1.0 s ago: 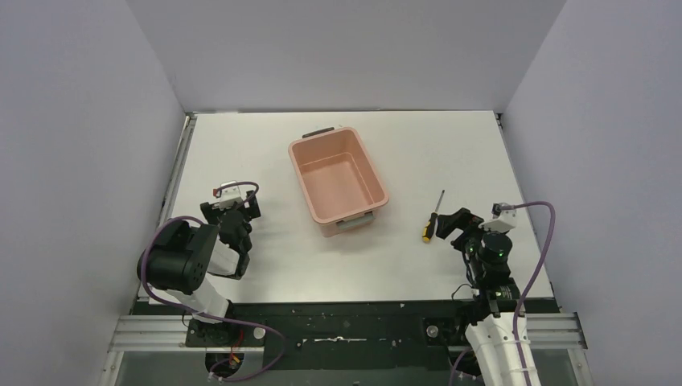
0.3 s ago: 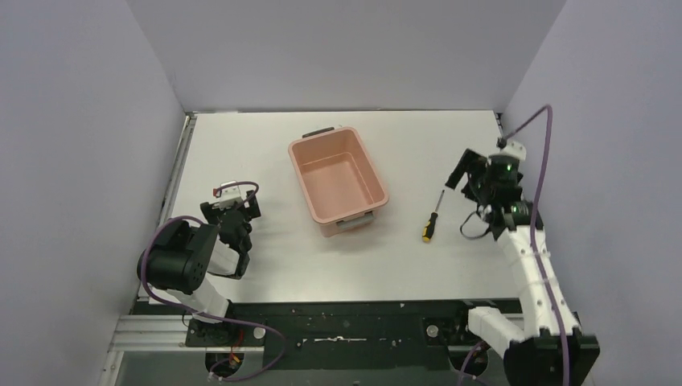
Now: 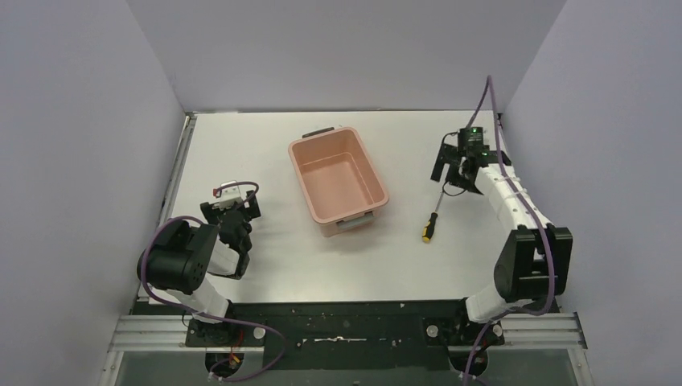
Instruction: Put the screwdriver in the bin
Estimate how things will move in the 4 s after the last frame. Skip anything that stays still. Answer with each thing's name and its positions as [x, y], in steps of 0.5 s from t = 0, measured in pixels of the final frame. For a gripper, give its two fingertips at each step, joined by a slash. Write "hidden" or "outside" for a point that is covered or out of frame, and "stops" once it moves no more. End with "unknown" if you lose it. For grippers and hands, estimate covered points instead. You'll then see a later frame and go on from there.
black and yellow screwdriver: [434, 218] [431, 218] [458, 136] [381, 136] [338, 173] [346, 188] stops
right gripper: [434, 179]/[457, 186] [425, 215]/[435, 216] [453, 137]/[463, 138] [377, 139]/[386, 139] [333, 176]/[343, 174] [324, 201]/[350, 196] [343, 165]/[384, 161] [408, 148]/[465, 153] [432, 186]/[486, 197]

